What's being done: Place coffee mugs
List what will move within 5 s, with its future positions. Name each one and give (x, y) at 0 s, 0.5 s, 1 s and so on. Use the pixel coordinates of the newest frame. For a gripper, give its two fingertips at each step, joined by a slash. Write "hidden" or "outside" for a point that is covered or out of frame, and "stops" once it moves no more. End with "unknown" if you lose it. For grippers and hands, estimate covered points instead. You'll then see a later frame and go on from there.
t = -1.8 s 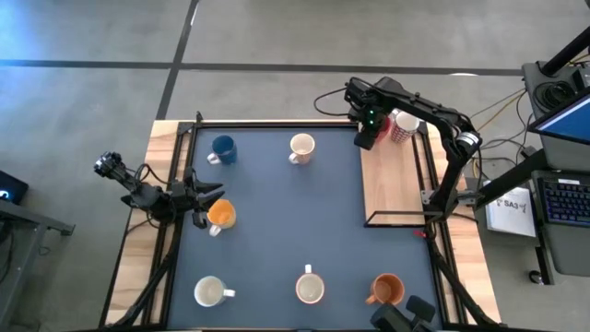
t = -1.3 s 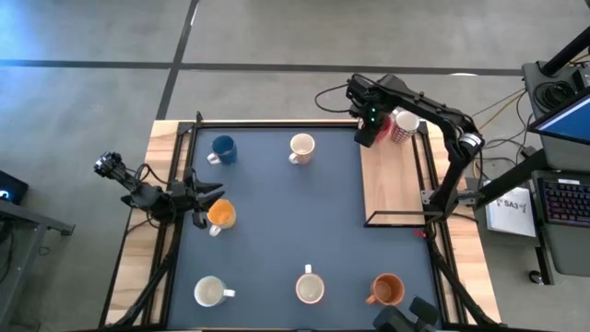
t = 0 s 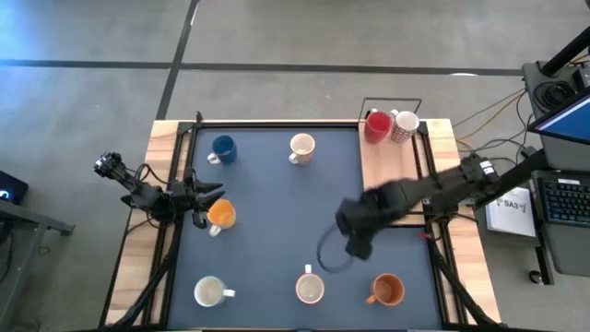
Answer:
terracotta mug: (386, 290) (386, 290) (386, 290) (386, 290) (386, 290) (386, 290) (386, 290) (385, 290) (362, 295) (355, 246) (351, 183)
robot's right gripper: (359, 233)/(360, 230) (381, 269)/(382, 265) (383, 268)/(385, 260) (383, 271)/(383, 263) (382, 278)/(383, 271) (381, 278)/(381, 270) (377, 281)/(377, 274) (374, 283)/(373, 277) (364, 283)/(364, 283) (337, 232)/(337, 232) (360, 173)/(360, 173)

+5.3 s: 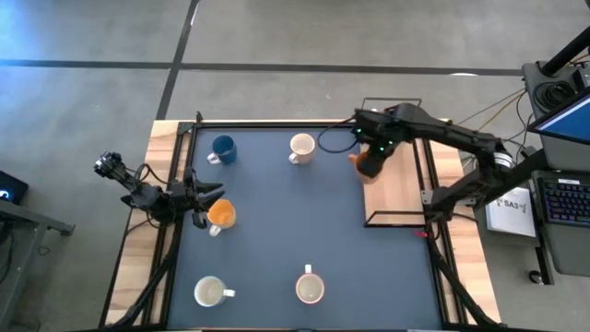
terracotta mug: (367, 168) (385, 171) (392, 167) (397, 159) (399, 156) (399, 157) (401, 158) (403, 156) (403, 153) stops
robot's right gripper: (375, 157)/(375, 157) (395, 163)/(395, 163) (408, 157)/(408, 157) (407, 149)/(408, 149) (405, 149)/(410, 146) (392, 156)/(396, 154) (392, 164)/(395, 163) (396, 162)/(397, 162) (394, 158)/(395, 157) (394, 155)/(395, 154) (394, 155)/(396, 153)

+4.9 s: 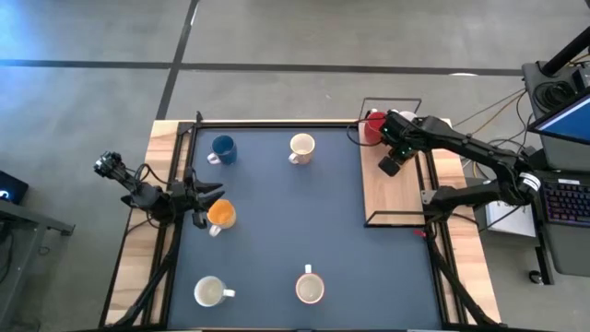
robot's left gripper: (223, 186)/(224, 191) (223, 186)/(224, 191) (223, 186)/(224, 191) (223, 186)/(224, 191) (223, 186)/(224, 191) (223, 186)/(224, 191) (223, 186)/(224, 191) (222, 185)/(224, 191) (219, 180)/(221, 186) (219, 175)/(220, 180) (228, 166)/(230, 171)
robot's right gripper: (395, 155)/(396, 153) (395, 154)/(398, 151) (390, 159)/(393, 157) (395, 160)/(398, 158) (398, 157)/(401, 155) (389, 156)/(392, 154) (359, 156)/(361, 153) (341, 168)/(343, 165) stops

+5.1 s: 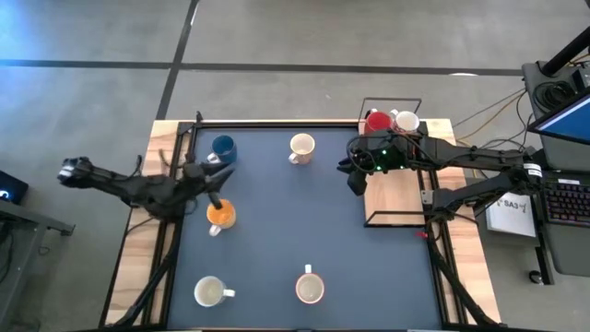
cream mug: (301, 148) (301, 148) (301, 148) (301, 148) (303, 147) (310, 151) (313, 156) stops
robot's left gripper: (231, 164)/(234, 168) (260, 157)/(262, 162) (289, 148)/(290, 153) (308, 150)/(308, 155) (308, 149)/(309, 153) (314, 158)/(314, 158) (311, 160)/(311, 161) (313, 161)/(313, 166) (317, 165)/(317, 173) (316, 163)/(317, 171) (320, 165)/(320, 168)
robot's right gripper: (338, 167)/(339, 164) (341, 169)/(342, 166) (349, 176)/(352, 171) (361, 182)/(364, 177) stops

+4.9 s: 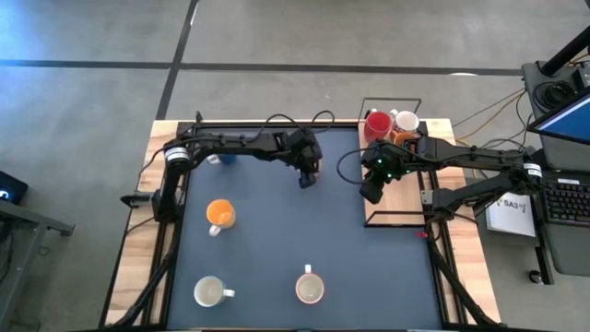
cream mug: (310, 160) (324, 157) (336, 155) stops
robot's left gripper: (317, 166)/(318, 171) (328, 164)/(328, 164) (332, 164)/(332, 165) (331, 163)/(331, 167) (331, 157)/(330, 163) (303, 156)/(303, 161) (255, 151)/(258, 156) (232, 145)/(236, 149) (224, 145)/(228, 150) (230, 149)/(233, 153) (235, 151)/(236, 152)

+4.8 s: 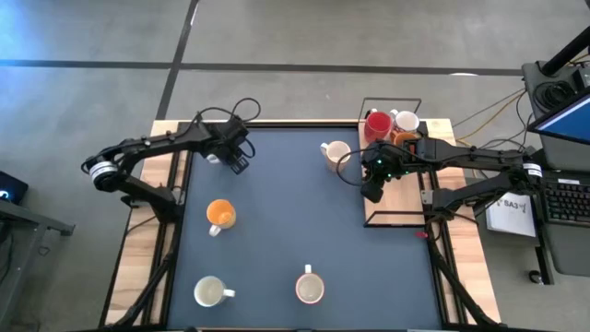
blue mug with white handle: (223, 149) (243, 145) (264, 142) (281, 145) (294, 148) (302, 151) (306, 152) (308, 153) stops
robot's left gripper: (232, 151)/(235, 155) (246, 149)/(246, 149) (270, 146)/(270, 146) (289, 151)/(289, 151) (299, 156)/(299, 156) (308, 158)/(308, 158) (310, 159)/(310, 159) (312, 159)/(312, 161) (313, 157)/(313, 161) (302, 178)/(303, 183) (290, 232)/(289, 238)

